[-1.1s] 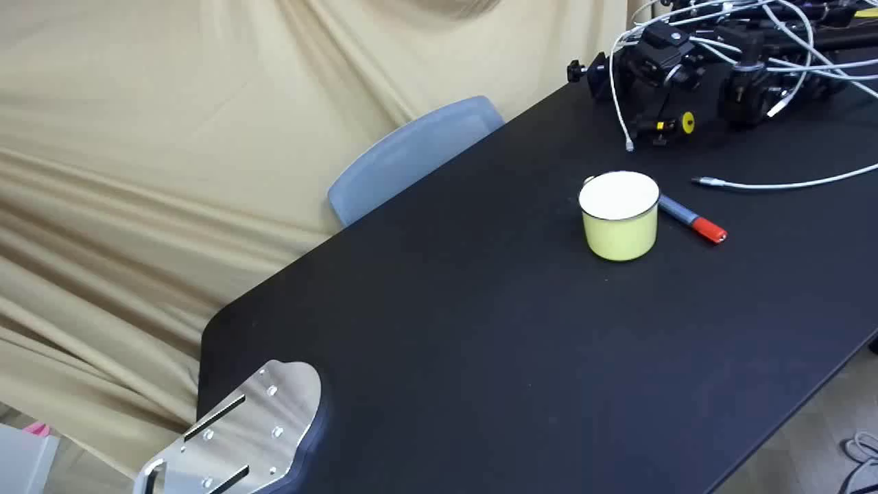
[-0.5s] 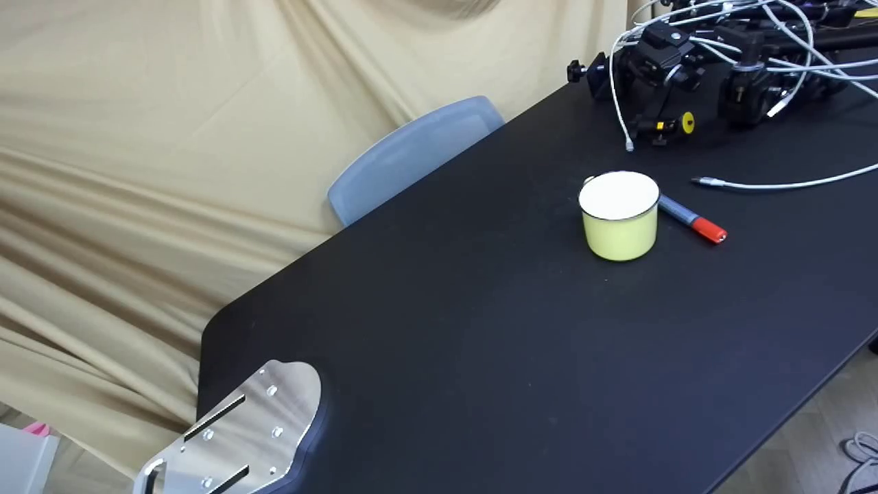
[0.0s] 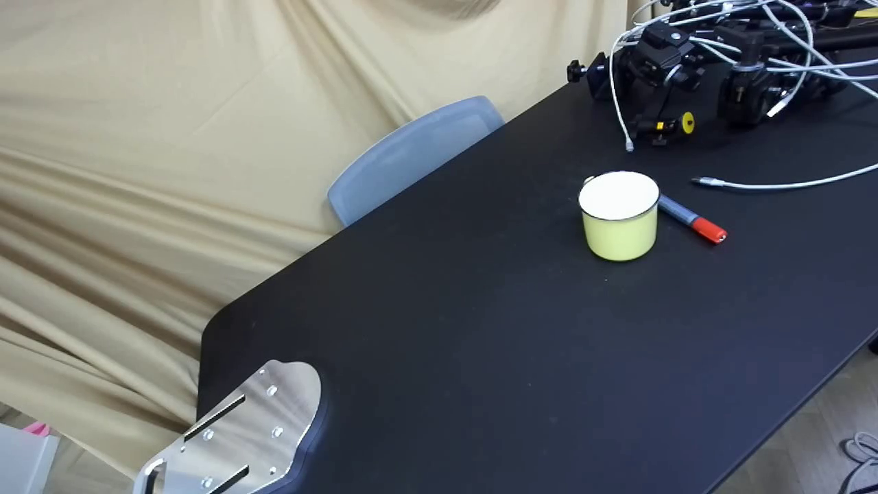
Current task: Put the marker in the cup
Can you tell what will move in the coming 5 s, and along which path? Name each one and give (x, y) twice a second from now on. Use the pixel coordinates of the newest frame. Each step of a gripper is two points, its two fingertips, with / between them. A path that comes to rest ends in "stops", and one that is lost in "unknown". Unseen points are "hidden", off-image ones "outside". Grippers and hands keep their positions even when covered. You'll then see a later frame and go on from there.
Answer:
black robot gripper: outside outside (682, 22)/(760, 30) (678, 50)/(757, 48) (675, 78)/(753, 66) (686, 119)/(761, 99) (698, 161)/(769, 132) (708, 198)/(774, 161) (713, 217)/(771, 179) (715, 234)/(767, 198) (717, 239)/(747, 215)

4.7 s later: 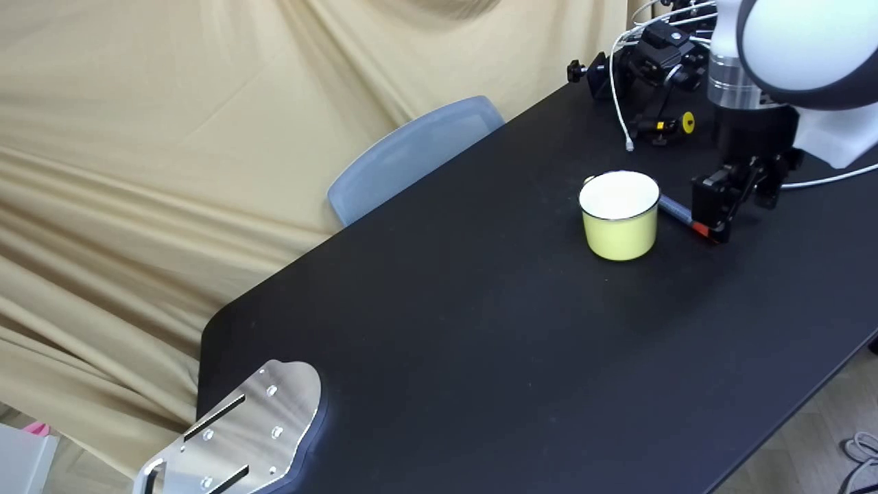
gray marker with red cap: (685, 215) (686, 215) (683, 213) (678, 178) (685, 158) (693, 138) (690, 150) (670, 170) (656, 179) (643, 184) (626, 210)
black robot gripper: (718, 242)/(764, 207) (716, 238)/(732, 221) (712, 235)/(724, 222) (711, 197)/(722, 185) (725, 168)/(735, 156) (740, 140)/(749, 127) (733, 147)/(741, 135) (704, 167)/(713, 155) (682, 176)/(692, 164) (666, 178)/(676, 167) (643, 184)/(675, 147)

